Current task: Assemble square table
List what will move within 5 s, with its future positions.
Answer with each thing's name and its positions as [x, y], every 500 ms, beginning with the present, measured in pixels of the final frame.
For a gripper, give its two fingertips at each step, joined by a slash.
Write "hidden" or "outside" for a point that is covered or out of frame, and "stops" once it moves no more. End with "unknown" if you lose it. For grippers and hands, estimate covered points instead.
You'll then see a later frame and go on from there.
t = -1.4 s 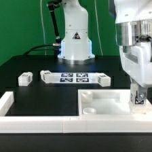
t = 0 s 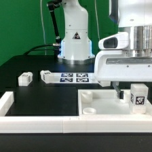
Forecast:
gripper: [124, 98]/outside [133, 98]/[145, 100] [136, 98]/[145, 100] [144, 98]/[145, 103] [145, 99]/[144, 104] [146, 96]/[145, 107] [146, 80]/[148, 89] [146, 81]/[148, 90] [144, 68]/outside [138, 70]/outside [118, 74]/[139, 77]

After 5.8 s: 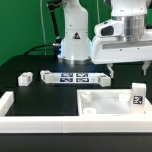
white table leg: [103, 79] [103, 79] [103, 79] [103, 79] [103, 79] [103, 79] [101, 79] [98, 72] [92, 60] [91, 60] [92, 63]
gripper: [117, 77]/[140, 75] [116, 78]/[135, 75] [108, 79]/[125, 76] [98, 78]/[114, 77] [96, 78]/[112, 77] [97, 80]/[111, 80] [99, 80]/[107, 80] [97, 73]/[105, 73] [87, 57]/[96, 57] [92, 61]/[102, 61] [96, 62]/[107, 63]

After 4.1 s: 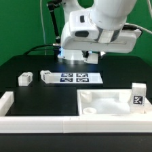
white table leg: [91, 58] [91, 61] [92, 63] [92, 66] [91, 63] [86, 65] [84, 65] [83, 69] [87, 75] [88, 84] [87, 92]
gripper: [88, 57]/[97, 57] [93, 59]/[104, 60] [97, 63]/[108, 64] [87, 58]/[99, 58] [83, 54]/[96, 52] [80, 55]/[93, 53] [80, 55]/[93, 53] [74, 54]/[87, 53] [84, 64]/[97, 64] [78, 75]/[91, 75] [84, 80]/[97, 81]

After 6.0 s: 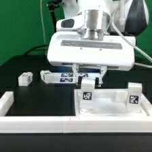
white table leg: [87, 96] [83, 96] [81, 97] [82, 97] [83, 97] [84, 97] [82, 97] [81, 97] [84, 96] [85, 96] [86, 96]
gripper: [82, 84]/[95, 85] [79, 85]/[96, 86] [73, 84]/[101, 87] [72, 86]/[101, 87] [78, 84]/[107, 81] [68, 93]/[96, 90] [75, 92]/[89, 91] [80, 91]/[89, 92] [87, 91]/[90, 94] [86, 88]/[97, 93] [78, 89]/[100, 92]

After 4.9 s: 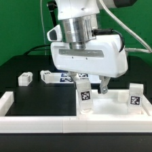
white table leg: [136, 100] [137, 100] [138, 99] stops
white table leg: [85, 96] [87, 96] [90, 96] [88, 96] [89, 96] [90, 97] stops
gripper: [80, 89]/[101, 92] [76, 92]/[104, 91] [84, 92]/[95, 92] [85, 92]/[89, 95] [86, 91]/[89, 96] [84, 91]/[104, 95] [79, 92]/[101, 93] [85, 92]/[95, 94] [87, 92]/[89, 96] [84, 91]/[94, 97] [79, 91]/[102, 95]

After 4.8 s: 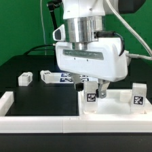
gripper: [80, 91]/[99, 96] [80, 93]/[108, 95] [87, 94]/[98, 96] [92, 94]/[97, 98] [94, 93]/[98, 100] [83, 93]/[104, 97] [78, 94]/[104, 95] [85, 94]/[96, 95] [88, 93]/[91, 97] [86, 92]/[102, 97] [75, 94]/[102, 95]

